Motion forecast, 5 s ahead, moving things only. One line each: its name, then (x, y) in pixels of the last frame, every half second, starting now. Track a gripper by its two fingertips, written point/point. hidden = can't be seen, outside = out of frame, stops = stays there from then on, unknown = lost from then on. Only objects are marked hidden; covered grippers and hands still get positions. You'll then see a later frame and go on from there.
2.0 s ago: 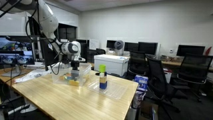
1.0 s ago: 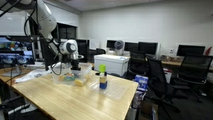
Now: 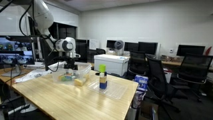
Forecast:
small blue block: (69, 78) (69, 78) (71, 79) (73, 79) (74, 76) (77, 68) (82, 55) (89, 53) (95, 54) (100, 57) (102, 60)
gripper: (74, 75)/(68, 74) (73, 78)/(66, 76) (74, 82)/(70, 80) (74, 81)/(72, 80) (75, 77)/(73, 76) (79, 71)/(77, 70) (85, 56)/(83, 56) (91, 55)/(90, 54) (96, 56)/(96, 55) (100, 59)/(101, 58) (102, 62)/(102, 61)

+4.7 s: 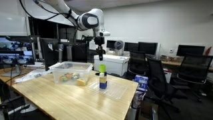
small blue block: (101, 58) (102, 61) (103, 62) stops
gripper: (101, 60)/(101, 59) (103, 63)/(103, 61) (103, 64)/(104, 63) stops

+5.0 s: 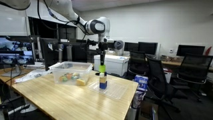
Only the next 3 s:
gripper: (102, 65)/(103, 64) (102, 65)/(103, 64) (103, 66)/(103, 65) (103, 66)/(104, 65) (103, 65)/(104, 63) (103, 65)/(104, 62) (99, 57)/(99, 55)

